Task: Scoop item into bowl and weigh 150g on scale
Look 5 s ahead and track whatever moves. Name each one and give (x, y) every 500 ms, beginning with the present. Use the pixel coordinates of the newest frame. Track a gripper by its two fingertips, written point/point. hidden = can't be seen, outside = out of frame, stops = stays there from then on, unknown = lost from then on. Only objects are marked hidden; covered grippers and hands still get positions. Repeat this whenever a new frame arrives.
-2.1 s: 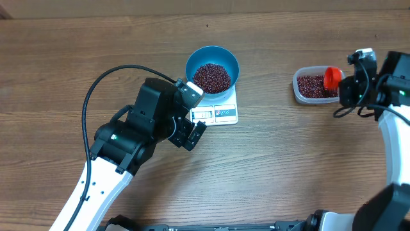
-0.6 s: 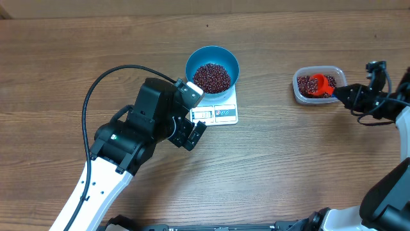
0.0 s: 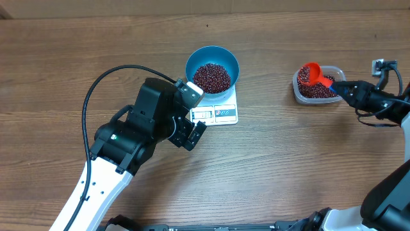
red scoop with blue handle: (317, 76) (278, 66) (258, 64) (244, 65) (232, 65) stops
robot's right gripper: (333, 85)/(333, 85) (295, 74)/(295, 74) (269, 66)/(269, 66) (259, 65)/(259, 65) (248, 68)/(248, 68) stops

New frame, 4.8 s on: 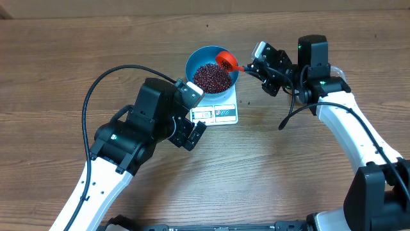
red scoop with blue handle: (231, 64) (230, 63) (230, 62) (229, 62) (229, 63) (235, 60) (244, 55) (253, 50) (273, 49) (250, 56) (223, 66)
robot's right gripper: (248, 67)/(248, 67) (247, 66)/(247, 66) (247, 66)/(247, 66) (247, 66)/(247, 66) (247, 66)/(247, 66) (247, 67)/(247, 67) (245, 64)/(245, 64) (269, 57)/(269, 57) (308, 55)/(308, 55) (262, 60)/(262, 60) (230, 70)/(230, 70)

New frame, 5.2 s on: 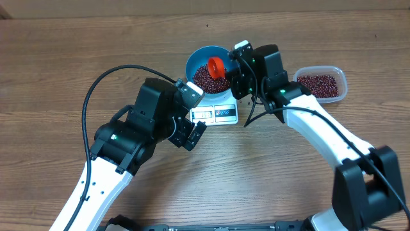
red scoop with blue handle: (219, 69) (217, 74) (218, 71) (228, 62) (230, 62) (229, 61) stops
robot's right gripper: (230, 73)/(230, 73) (225, 79)/(225, 79) (230, 72)/(230, 72) (241, 66)/(241, 66) (246, 66)/(246, 66) (246, 65)/(246, 65) (244, 63)/(244, 63) (243, 65)/(243, 65) stops

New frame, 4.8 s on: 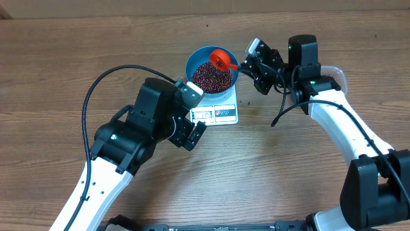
red scoop with blue handle: (225, 62) (226, 61) (227, 61) (227, 63) (226, 63) (225, 64) (225, 63) (249, 57) (283, 51) (296, 50) (307, 53)
robot's right gripper: (241, 66)/(241, 66) (241, 63)/(241, 63) (244, 65)/(244, 65) (242, 66)/(242, 66) (241, 67)/(241, 67) (241, 67)/(241, 67) (241, 67)/(241, 67) (255, 65)/(255, 65) (309, 59)/(309, 59) (310, 58)/(310, 58) (322, 62)/(322, 62)

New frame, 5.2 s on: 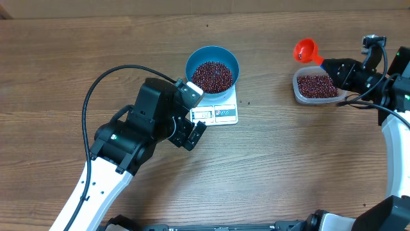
red scoop with blue handle: (311, 55) (315, 59) (322, 71) (331, 84) (334, 78) (324, 85) (319, 91) (319, 93) stops
robot's right gripper: (326, 63)/(326, 63) (329, 68)/(329, 68) (335, 77)/(335, 77) (338, 88)/(338, 88) (338, 79)/(338, 79) (328, 86)/(328, 86) (317, 91)/(328, 99) (310, 95)/(338, 110) (311, 103)/(344, 107) (313, 100)/(347, 103) (313, 100)/(347, 103)

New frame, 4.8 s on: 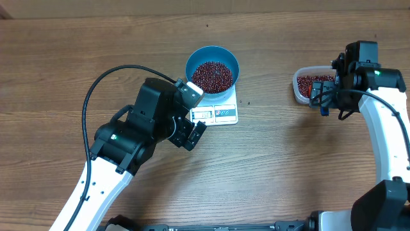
robot's left gripper: (173, 104)/(203, 126) (173, 104)/(203, 125) (178, 106)/(207, 122) (178, 113)/(208, 118) (179, 113)/(209, 118) (179, 113)/(209, 118) (174, 101)/(206, 108) (139, 78)/(178, 86) (109, 96)/(149, 100) (104, 122)/(142, 124) (109, 136)/(143, 135)

